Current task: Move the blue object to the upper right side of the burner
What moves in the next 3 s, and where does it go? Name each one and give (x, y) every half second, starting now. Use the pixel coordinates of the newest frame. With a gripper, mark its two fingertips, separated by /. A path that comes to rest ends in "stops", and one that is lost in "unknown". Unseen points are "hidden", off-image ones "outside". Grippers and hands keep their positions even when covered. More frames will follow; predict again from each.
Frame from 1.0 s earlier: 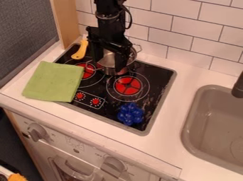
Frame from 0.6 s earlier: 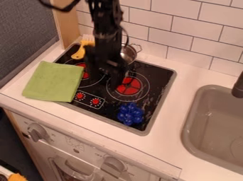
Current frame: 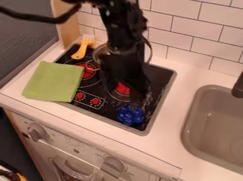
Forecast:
blue toy berry cluster: (131, 114) (131, 114) (132, 116) (134, 118) (138, 85) (146, 71) (152, 73)
black robot gripper: (110, 91)/(136, 105) (120, 103)/(143, 120) (125, 109)/(146, 123) (128, 113)/(146, 123) (131, 80)/(150, 88) (140, 67)/(158, 74) (145, 70)/(165, 78)

